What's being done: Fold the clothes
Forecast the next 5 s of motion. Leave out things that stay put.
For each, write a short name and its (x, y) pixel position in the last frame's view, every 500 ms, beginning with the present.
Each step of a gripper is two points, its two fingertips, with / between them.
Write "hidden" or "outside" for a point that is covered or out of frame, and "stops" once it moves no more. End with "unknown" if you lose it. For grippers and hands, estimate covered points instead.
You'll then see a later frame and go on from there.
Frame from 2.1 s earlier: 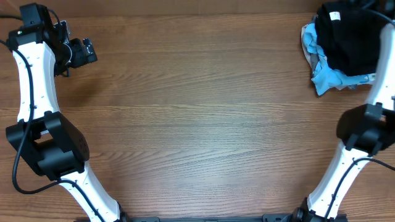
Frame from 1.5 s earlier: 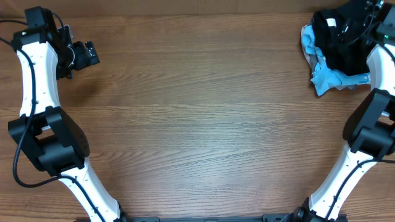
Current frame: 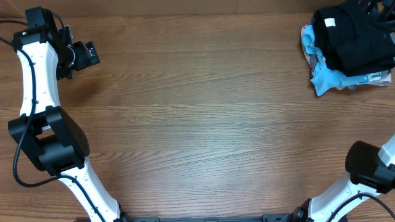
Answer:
robot's right gripper: outside/(364, 1) (341, 5)/(369, 16) outside (275, 26)/(316, 6) (273, 97)/(311, 76) (269, 130)/(303, 115) (270, 133)/(303, 120) (276, 129)/(309, 123) stops

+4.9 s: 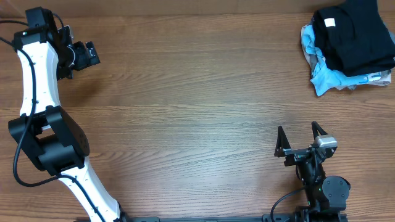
robot's left gripper: (72, 71)/(99, 60) (88, 51)/(119, 45) (102, 16)/(141, 17) (96, 76)/(131, 74) (97, 112)/(131, 109) (96, 125)/(128, 121) (95, 130)/(127, 125) stops

